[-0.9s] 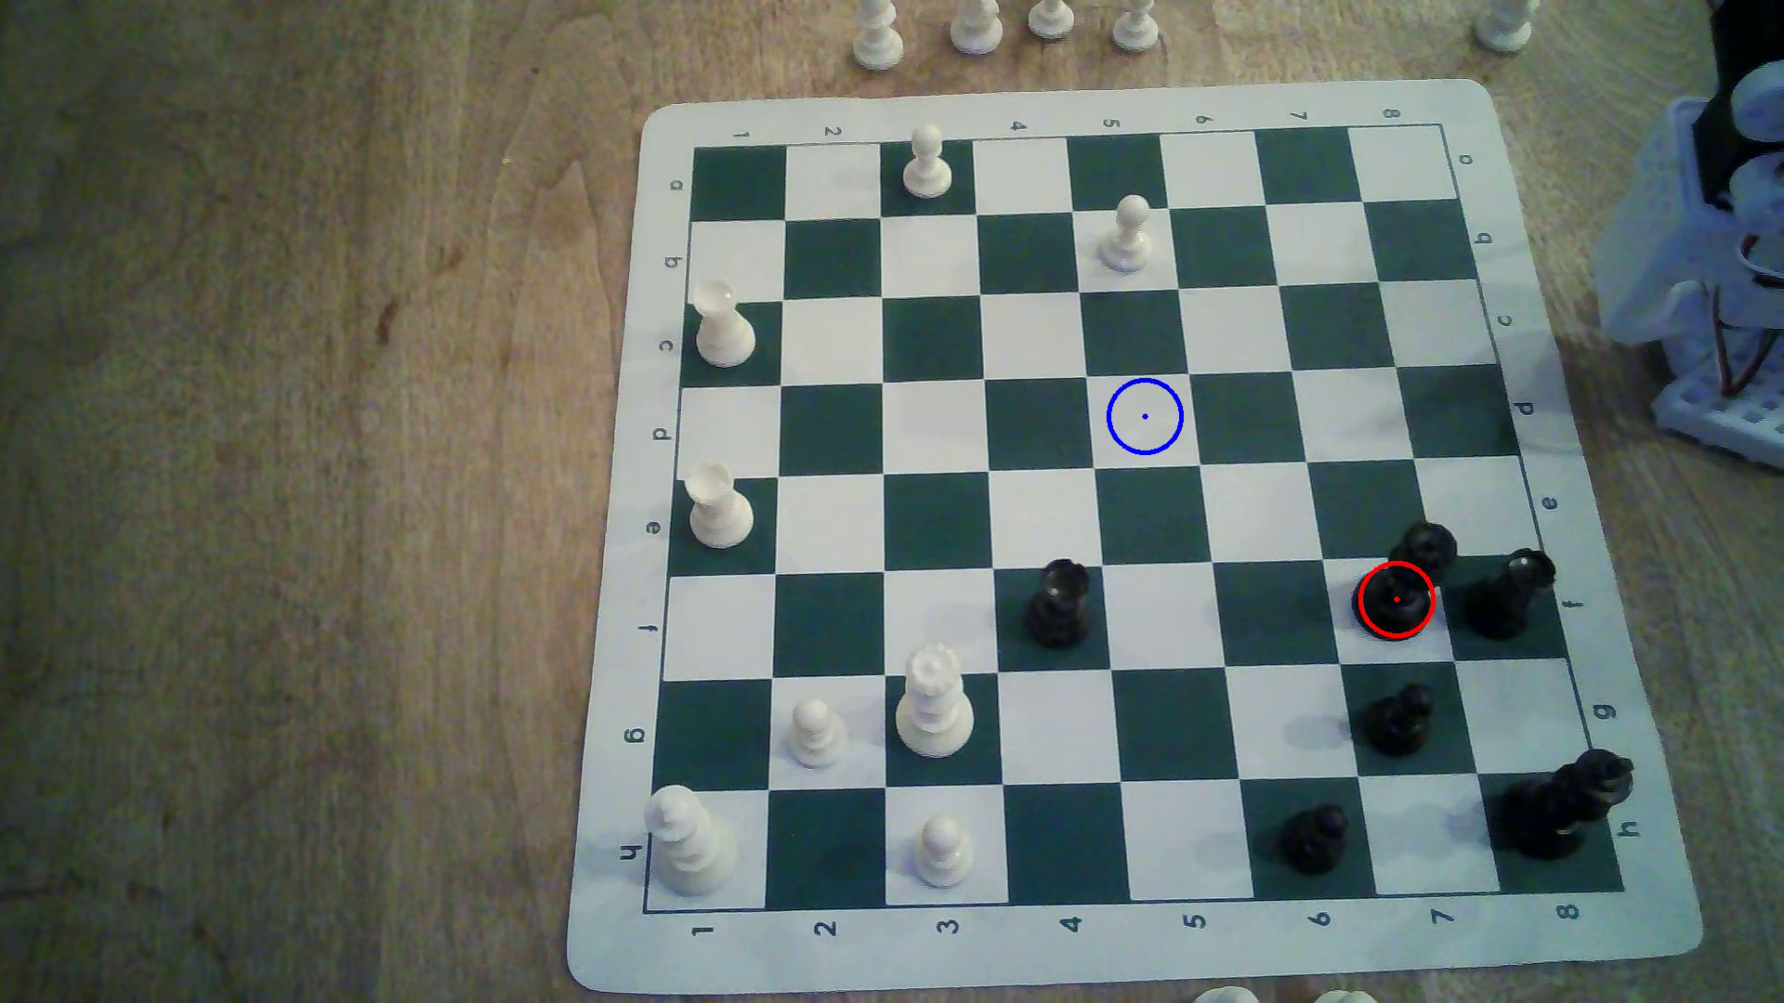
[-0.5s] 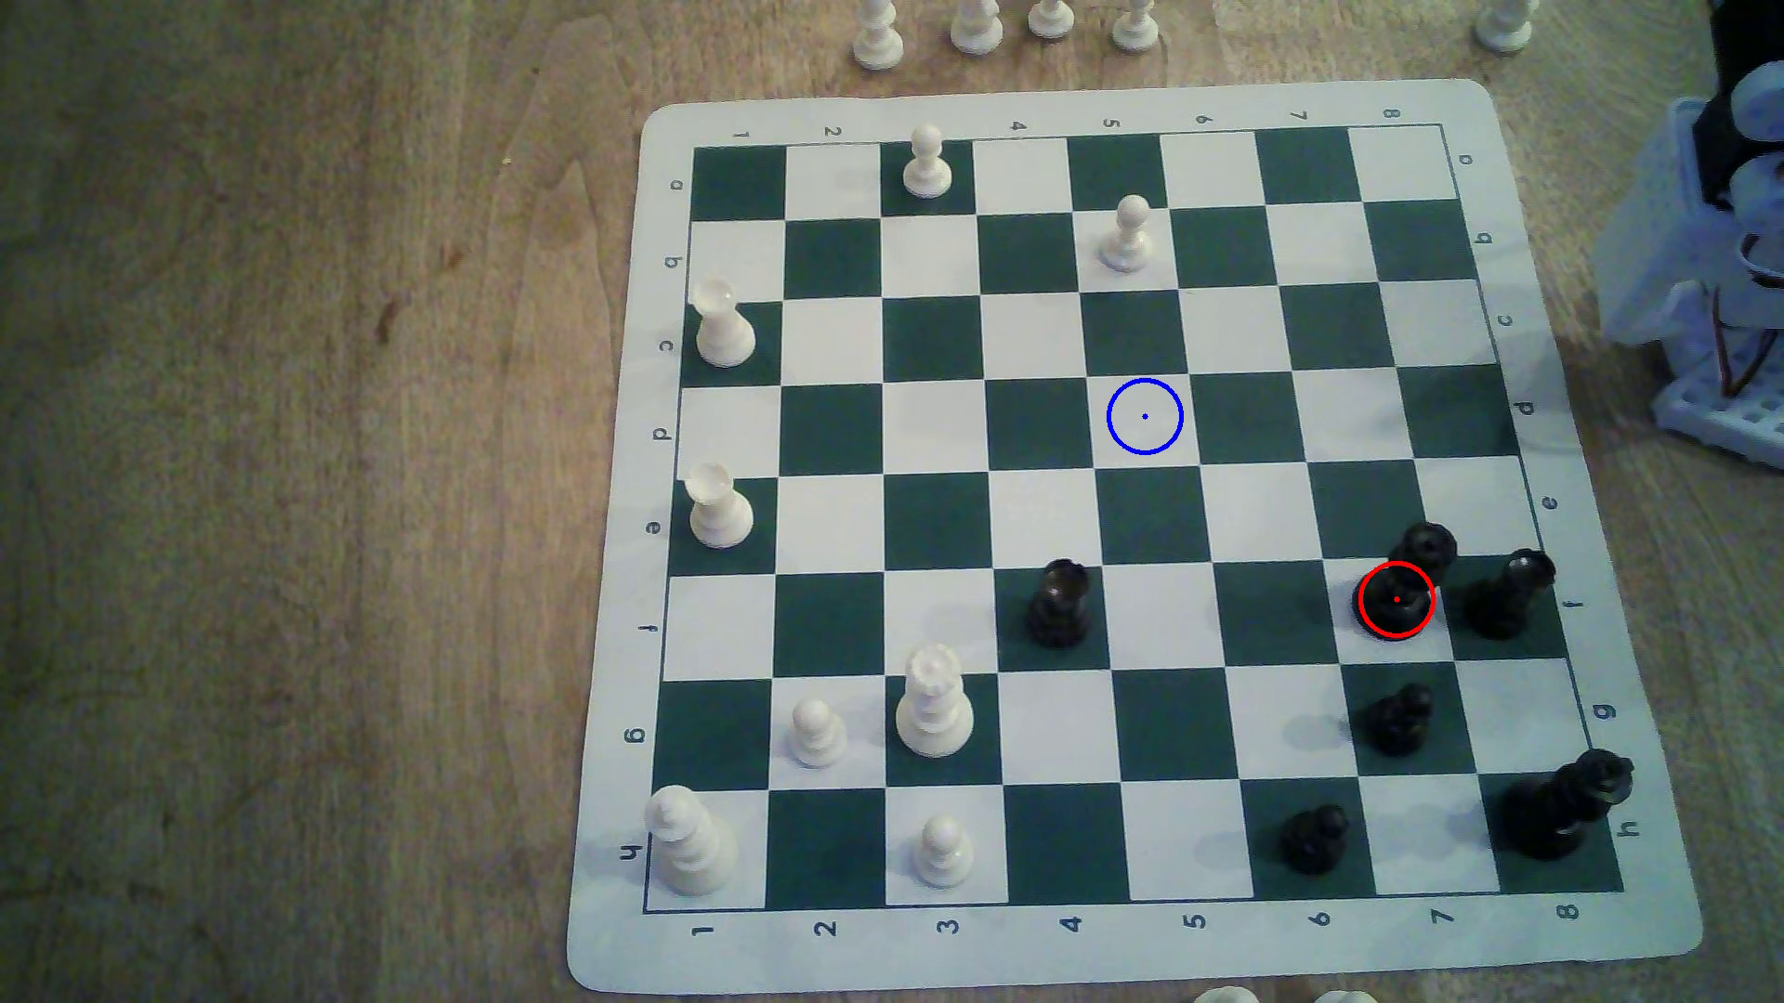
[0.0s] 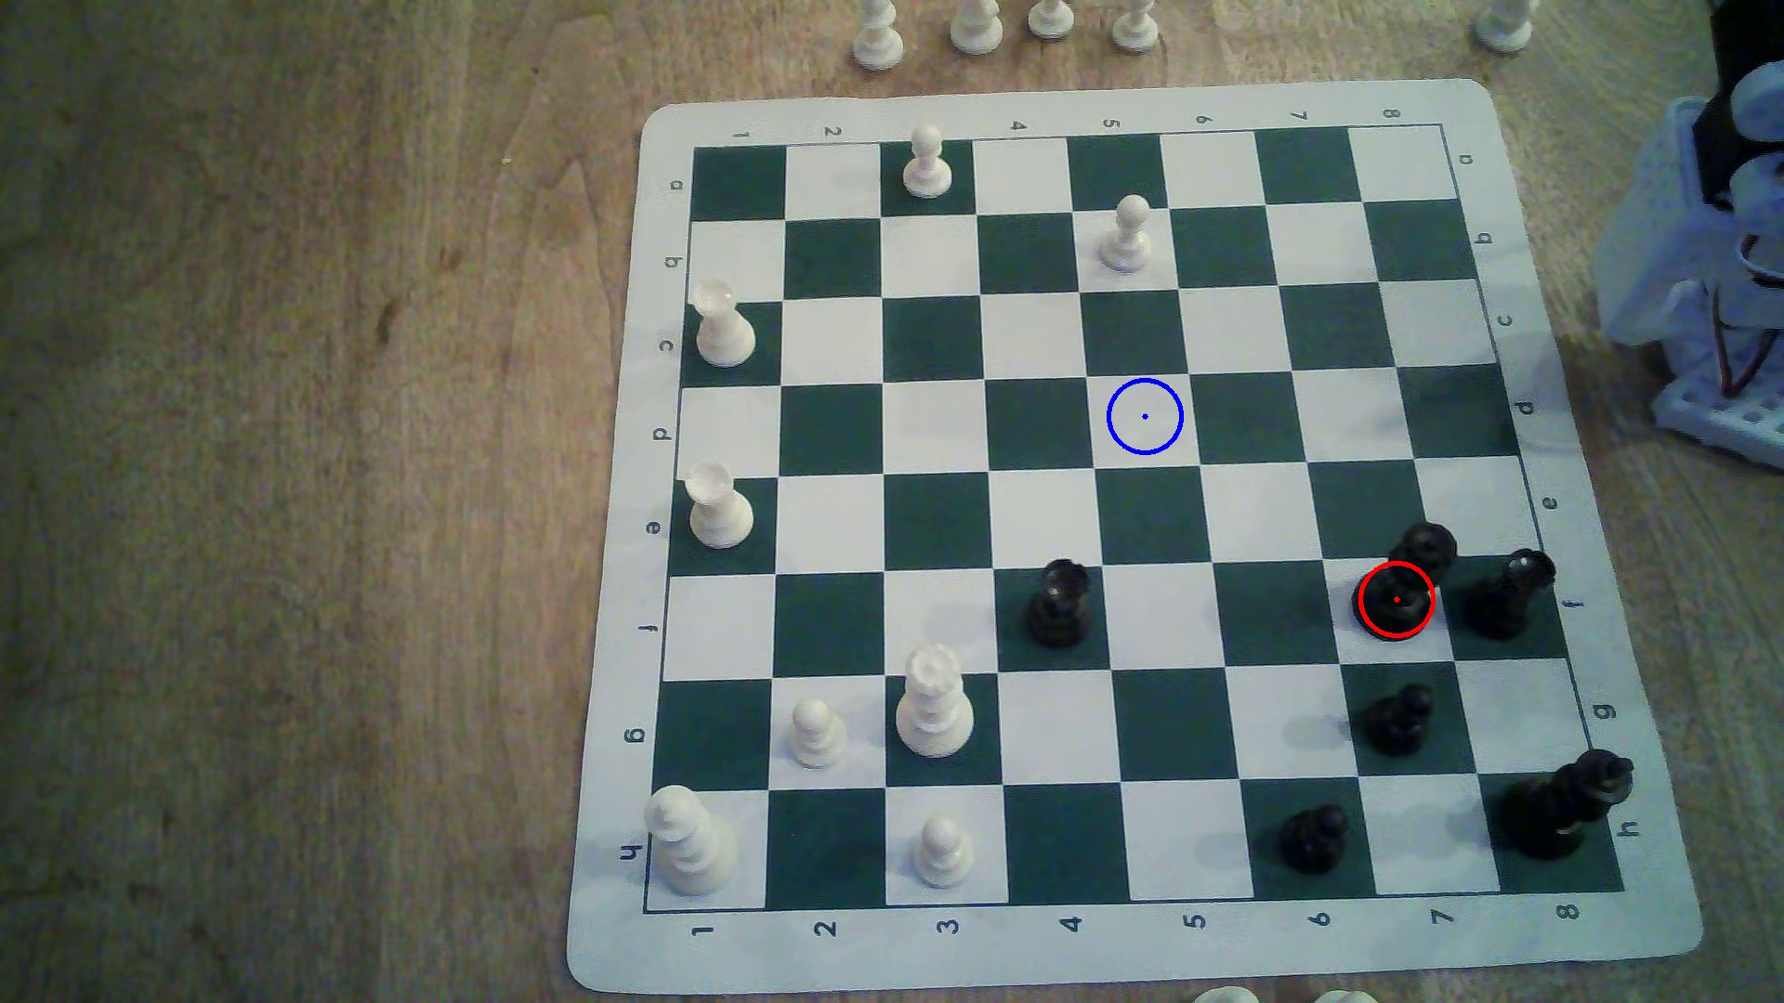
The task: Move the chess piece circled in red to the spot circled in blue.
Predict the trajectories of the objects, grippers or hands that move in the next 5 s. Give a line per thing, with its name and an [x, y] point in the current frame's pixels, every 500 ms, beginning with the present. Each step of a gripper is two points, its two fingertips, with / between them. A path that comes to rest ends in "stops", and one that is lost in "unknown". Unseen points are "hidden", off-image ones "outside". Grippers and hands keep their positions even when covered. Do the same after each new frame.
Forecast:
black chess queen: [1408, 580] [1408, 580] [1408, 580] [1408, 580] [1408, 580] [1405, 577] [1391, 567] [1377, 557] stops
gripper: outside outside [1253, 314]/[1270, 341] [1401, 468]/[1474, 533] [1402, 506]/[1468, 565] [1395, 529]/[1438, 567] [1397, 528]/[1398, 528] [1395, 525]/[1448, 574] [1359, 525]/[1424, 591] [1363, 525]/[1419, 582] [1369, 526]/[1384, 540]

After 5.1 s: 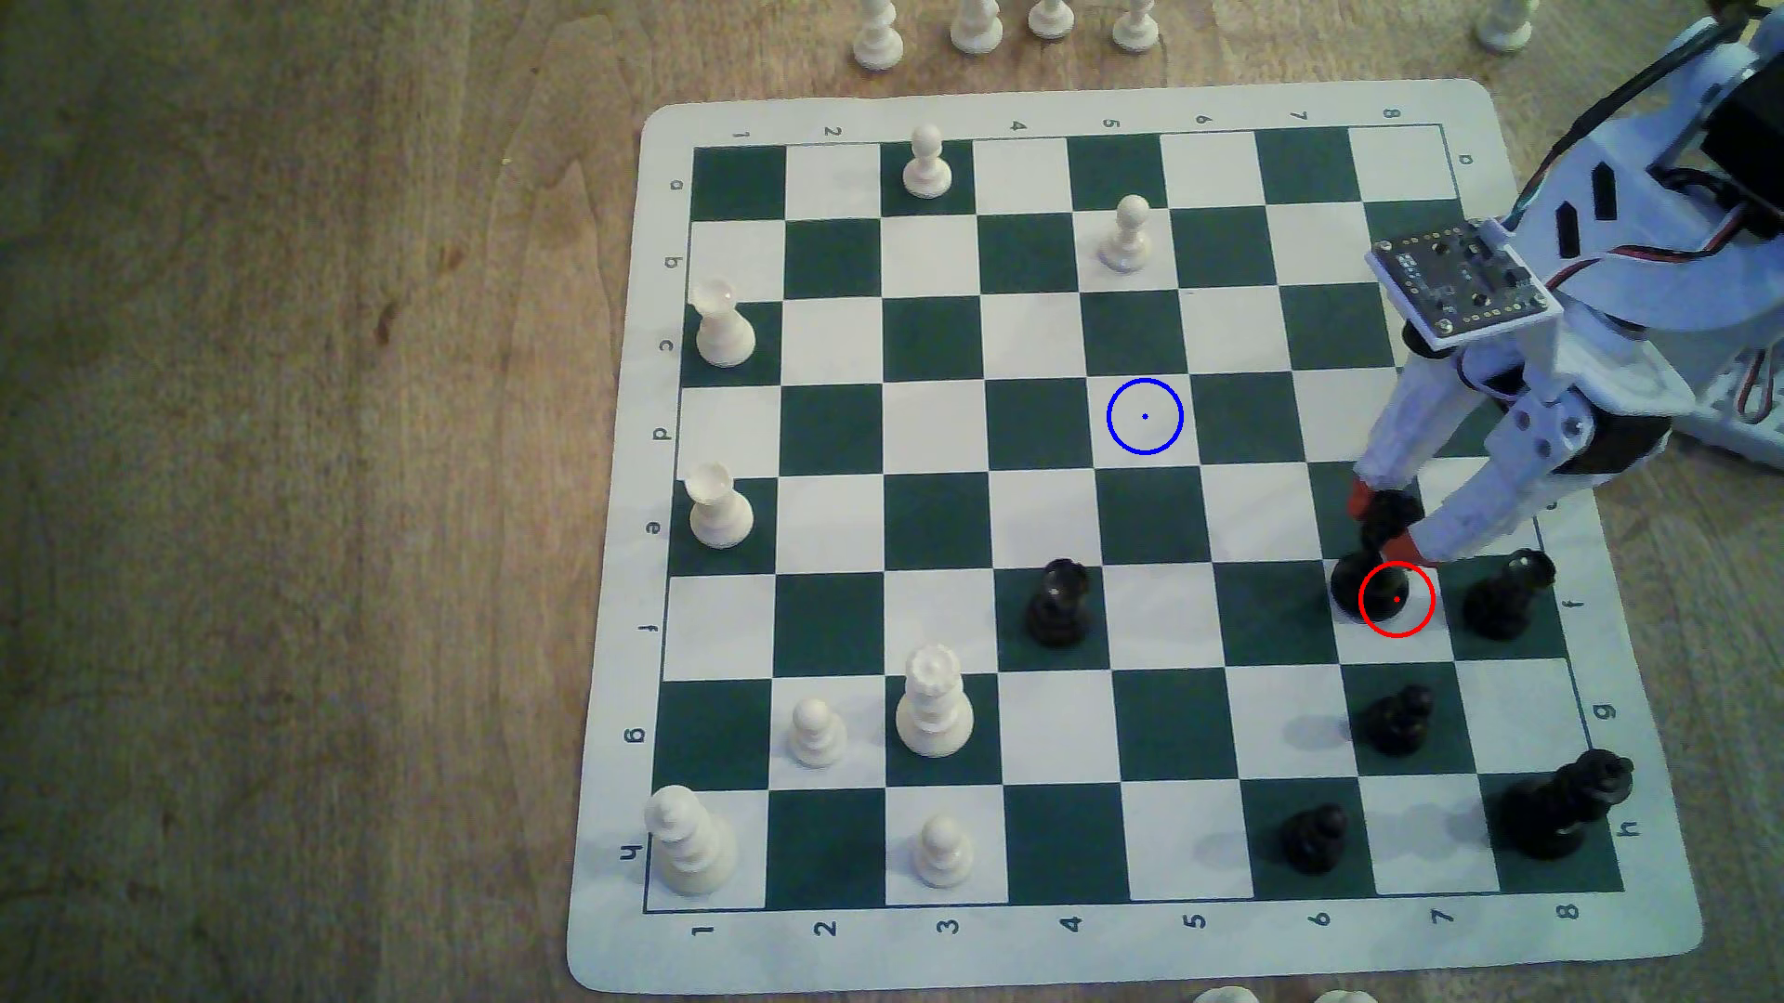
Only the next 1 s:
black chess queen: [1377, 557] [1238, 435] [1151, 393]
gripper: [1369, 526]/[1384, 540] [1245, 405]/[1256, 422] [1162, 367]/[1170, 383]

